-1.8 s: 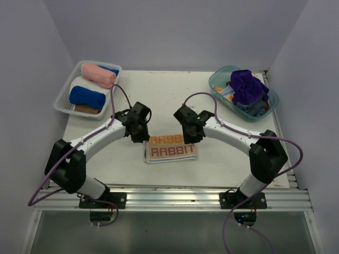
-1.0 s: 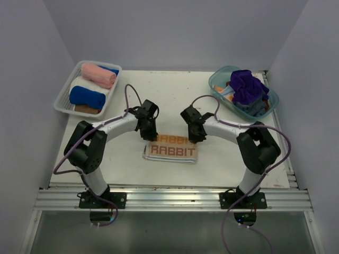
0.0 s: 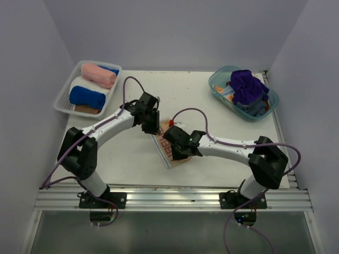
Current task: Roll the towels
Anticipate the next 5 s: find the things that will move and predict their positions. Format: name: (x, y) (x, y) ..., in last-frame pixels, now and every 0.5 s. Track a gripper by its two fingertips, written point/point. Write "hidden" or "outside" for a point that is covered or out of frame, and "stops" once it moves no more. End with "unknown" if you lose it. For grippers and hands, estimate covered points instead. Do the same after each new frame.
robot's left gripper: (157, 134)/(160, 133) (159, 143)/(162, 142) (166, 161)/(168, 161) (159, 149)/(161, 149) (153, 161)/(160, 161) (153, 166)/(159, 166) (155, 164)/(159, 163) (155, 167)/(161, 167) (157, 168)/(161, 168) (159, 168)/(159, 168) (157, 167)/(162, 167)
robot's right gripper: (174, 157)/(176, 157) (178, 151)/(180, 150) (188, 155)/(190, 155) (184, 163)/(187, 163) (182, 165)/(189, 164) (185, 171)/(189, 171) (184, 170)/(188, 170) (182, 170)/(187, 169) (182, 170)/(186, 170) (183, 170)/(185, 170) (183, 170)/(187, 170)

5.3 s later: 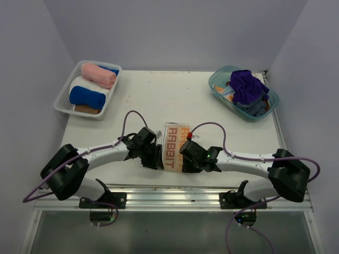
robot's left gripper: (157, 168)/(163, 168) (160, 168)/(162, 168) (165, 158)/(165, 158) (164, 151)/(164, 151) (161, 147)/(161, 147) (153, 160)/(159, 159) (166, 157)/(167, 156) (164, 155)/(167, 155) (160, 164)/(166, 164) (162, 165)/(165, 165) (164, 164)/(164, 164)
robot's right gripper: (183, 170)/(187, 170) (185, 171)/(186, 171) (187, 166)/(187, 166) (187, 156)/(187, 156) (187, 146)/(187, 146) (186, 164)/(192, 164) (185, 157)/(186, 157) (187, 157)/(190, 157) (187, 165)/(194, 165) (187, 166)/(192, 166) (189, 166)/(189, 166)

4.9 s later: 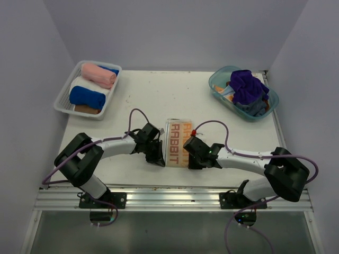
orange RABBIT towel: (179, 143) (179, 139) (180, 134) (179, 129) (179, 130) (178, 132) (176, 136) (174, 142) (173, 147) stops
robot's left gripper: (164, 165)/(164, 165) (167, 156)/(167, 156) (166, 145)/(166, 145) (166, 137)/(166, 137) (165, 139)/(165, 139) (155, 157)/(162, 156) (167, 147)/(167, 147) (162, 162)/(162, 162) (152, 161)/(160, 160) (152, 168)/(158, 167) (156, 168)/(156, 168)
robot's right gripper: (189, 166)/(190, 166) (188, 160)/(188, 160) (189, 149)/(189, 149) (189, 139)/(189, 139) (190, 144)/(190, 144) (189, 156)/(194, 156) (186, 147)/(187, 147) (185, 159)/(185, 159) (185, 164)/(191, 164) (180, 171)/(185, 170) (182, 170)/(182, 170)

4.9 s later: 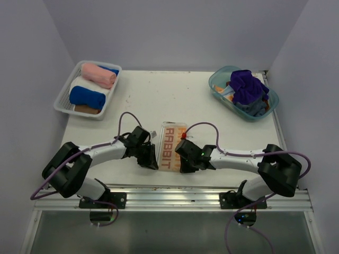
orange RABBIT towel: (173, 147) (174, 144) (175, 140) (175, 141) (174, 143) (174, 143) (174, 143) (175, 143) (175, 143) (175, 141) (175, 137)
robot's left gripper: (156, 168)/(158, 168) (160, 161)/(160, 161) (161, 151)/(161, 151) (159, 160)/(159, 160) (159, 161)/(159, 161) (159, 161)/(159, 161) (160, 160)/(160, 160) (160, 160)/(160, 160) (160, 160)/(160, 160) (160, 160)/(160, 160) (163, 149)/(163, 149)
robot's right gripper: (181, 171)/(182, 171) (184, 166)/(184, 166) (186, 152)/(186, 152) (186, 162)/(193, 162) (180, 155)/(180, 155) (179, 154)/(179, 154) (169, 157)/(169, 157) (182, 160)/(187, 160) (183, 167)/(188, 167) (185, 164)/(185, 164) (185, 153)/(185, 153)

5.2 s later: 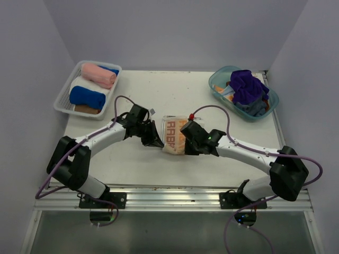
robot's left gripper: (163, 146)/(163, 146) (161, 155)/(161, 155) (157, 157)/(162, 155) (157, 160)/(164, 159) (157, 160)/(163, 159) (161, 161)/(162, 160) (162, 161)/(162, 161) (164, 152)/(164, 152) (165, 142)/(165, 142) (163, 136)/(163, 136) (159, 152)/(159, 152)
robot's right gripper: (186, 152)/(186, 152) (185, 155)/(187, 155) (180, 155)/(181, 155) (181, 155)/(183, 155) (183, 156)/(186, 157) (183, 164)/(189, 165) (185, 163)/(185, 163) (184, 155)/(184, 155) (184, 142)/(184, 142) (184, 137)/(184, 137) (183, 157)/(184, 157)

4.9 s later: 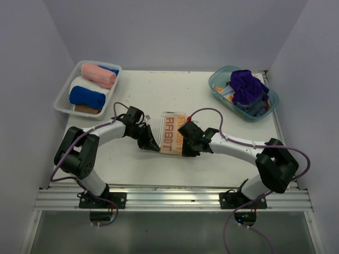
orange RABBIT towel: (173, 133) (172, 138) (172, 138) (172, 139) (171, 139) (170, 139) (167, 139) (164, 140) (164, 141) (164, 142) (163, 143)
robot's left gripper: (159, 150)/(159, 150) (158, 153)/(158, 153) (159, 151)/(159, 151) (160, 148)/(160, 148) (145, 151)/(153, 146) (130, 146)/(137, 140) (133, 152)/(140, 146) (139, 148)/(144, 144) (147, 146)/(151, 143) (148, 151)/(152, 147) (148, 151)/(152, 147)
robot's right gripper: (184, 155)/(184, 155) (179, 144)/(181, 144) (170, 151)/(171, 151) (167, 152)/(170, 151) (163, 155)/(173, 148) (162, 157)/(164, 154) (157, 151)/(157, 151) (150, 155)/(150, 155) (150, 154)/(151, 154) (153, 154)/(159, 156) (148, 161)/(157, 153)

